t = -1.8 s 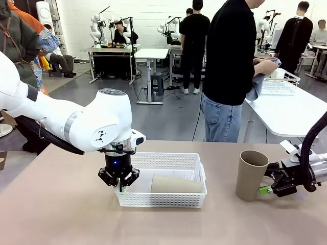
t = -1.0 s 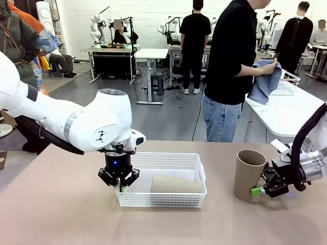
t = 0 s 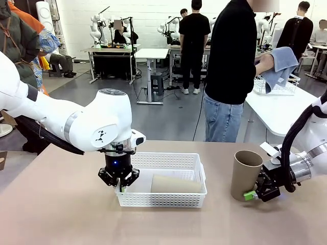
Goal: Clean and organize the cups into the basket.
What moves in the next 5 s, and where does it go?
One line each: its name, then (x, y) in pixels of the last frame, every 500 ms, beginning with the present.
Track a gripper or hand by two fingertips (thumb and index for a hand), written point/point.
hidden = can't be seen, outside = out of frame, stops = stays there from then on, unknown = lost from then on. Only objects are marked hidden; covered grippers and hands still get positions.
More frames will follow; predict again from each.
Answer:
brown cup: (246, 175) (247, 177) (246, 176) (252, 152) (254, 140) (245, 143) (217, 143) (192, 141) (179, 142) (175, 144) (176, 146)
blue cloth: (278, 67) (276, 72) (275, 72) (275, 73) (275, 74) (276, 75) (277, 77) (278, 77) (276, 78) (275, 79) (271, 78)
hand on the left: (271, 55)/(274, 61) (273, 54)/(276, 60) (271, 57)/(274, 62) (273, 56)/(277, 62) (276, 55)/(279, 62) (278, 56)/(281, 63) outside (278, 61)/(281, 66) outside outside outside
robot's right gripper: (235, 184)/(242, 196) (237, 190)/(241, 196) (234, 183)/(243, 196) (236, 157)/(246, 174) (238, 153)/(247, 169) (230, 153)/(239, 170) (220, 157)/(226, 168) (201, 152)/(203, 159) (186, 153)/(187, 159) (184, 155)/(184, 162) (184, 155)/(185, 162)

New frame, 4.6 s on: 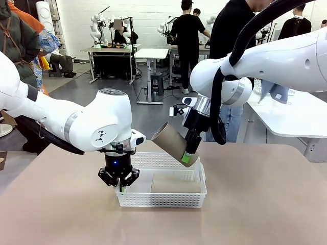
brown cup: (175, 144) (176, 146) (175, 158) (174, 162) (173, 166) (172, 169) stops
mint green cup: hidden hidden hidden hidden hidden hidden hidden (268, 67) (275, 83) (283, 98) (254, 163)
blue cloth: (274, 80) (270, 78) (261, 64) hidden hidden hidden (271, 79) (270, 81) stops
hand on the left: outside outside (272, 55)/(276, 59) outside outside outside outside (284, 57)/(289, 63) (286, 72)/(289, 81) (289, 87)/(289, 100) (264, 139)/(252, 151)
robot's right gripper: (184, 155)/(184, 162) (185, 156)/(186, 163) (184, 165)/(185, 174) (184, 165)/(186, 176) (184, 165)/(186, 176) (183, 158)/(184, 169) (209, 131)/(210, 144) (269, 132)/(278, 145) (294, 132)/(302, 142) stops

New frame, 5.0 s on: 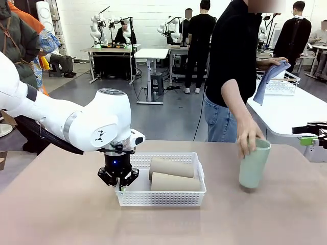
mint green cup: (254, 163) (254, 170) (254, 170) (254, 170) (254, 170) (254, 170) (254, 170) (253, 170) (251, 170) (249, 170) (247, 164)
blue cloth: (269, 81) (266, 81) (259, 80) (252, 80) (255, 80) (263, 83) (271, 86) (278, 89) (284, 92) (291, 94) (288, 102)
hand on the left: (264, 139)/(252, 151) (271, 127)/(280, 128) (269, 76)/(272, 80) (260, 65)/(263, 69) (265, 66)/(268, 71) (277, 63)/(280, 68) (290, 59)/(293, 65) (297, 62)/(300, 68) (299, 69)/(302, 76) (301, 77)/(304, 85) (303, 96)/(307, 101)
hand on the right: (280, 64)/(288, 61) (276, 64)/(283, 61) (270, 62)/(275, 60) (261, 62)/(266, 61) (265, 62)/(270, 61) (272, 61)/(276, 59) (279, 59)/(282, 55) (280, 61)/(283, 57) (276, 66)/(280, 62) (273, 71)/(278, 67) outside
robot's right gripper: (294, 131)/(302, 141) (294, 131)/(302, 141) (293, 133)/(301, 142) (278, 157)/(287, 169) (273, 166)/(283, 178) (264, 163)/(273, 176) (257, 165)/(266, 179) (250, 168)/(259, 182) (239, 172)/(249, 186) (236, 180)/(238, 182) (236, 173)/(245, 184)

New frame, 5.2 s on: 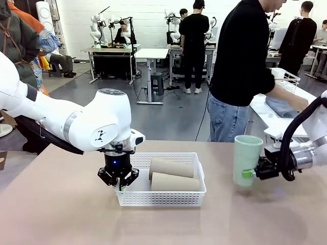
mint green cup: (247, 160) (239, 122) (239, 123) (224, 127) (186, 137) (176, 153) (177, 158) (177, 164) stops
blue cloth: (285, 106) (286, 110) (286, 111) (289, 111) (293, 112) (294, 113) (297, 113) (300, 112) stops
hand on the left: (303, 108)/(309, 110) outside outside outside (298, 111)/(307, 113) (300, 111)/(308, 114) (287, 107)/(293, 111) (274, 104)/(277, 108) (252, 119)/(256, 122) (241, 125)/(246, 128) (240, 126)/(246, 129)
robot's right gripper: (235, 164)/(242, 172) (230, 133)/(233, 136) (230, 133)/(233, 136) (218, 135)/(221, 142) (187, 151)/(192, 161) (177, 160)/(184, 170) (179, 166)/(185, 175) (180, 165)/(185, 175) (181, 163)/(186, 172) (206, 135)/(212, 145) (250, 146)/(256, 157)

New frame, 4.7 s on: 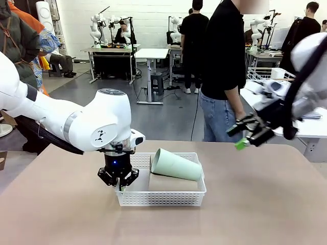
hand on the left: (240, 124)/(245, 126) (240, 128)/(247, 130) (241, 132)/(249, 135) (237, 134)/(245, 137) (234, 135)/(241, 138) (233, 136)/(240, 139) (233, 135)/(240, 138) (234, 135)/(241, 138) stops
robot's right gripper: (228, 135)/(234, 147) (259, 145)/(265, 156) (268, 141)/(271, 152) (266, 142)/(270, 152) (296, 147)/(305, 142) outside outside outside stops

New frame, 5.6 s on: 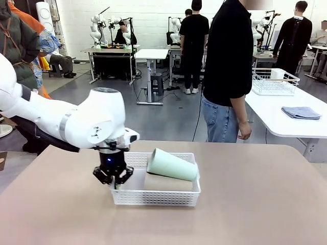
brown cup: (168, 168) (141, 165) (113, 162) (86, 159) stops
mint green cup: (172, 165) (144, 161) (115, 158) (86, 155) (85, 156) stops
beige cup: (168, 185) (137, 181) (107, 177) (76, 174) (75, 175) stops
white plastic basket: (155, 179) (126, 175) (96, 171) (67, 167) (66, 168) (66, 168) (67, 170) stops
robot's left gripper: (118, 192)/(116, 192) (64, 176)/(63, 176) (28, 177)/(27, 177) (25, 173)/(23, 173) (24, 175)/(23, 175) (25, 176)/(23, 176) (30, 178)/(21, 178) (35, 176)/(17, 175) (37, 174)/(13, 172) (30, 161)/(3, 160) (9, 164)/outside

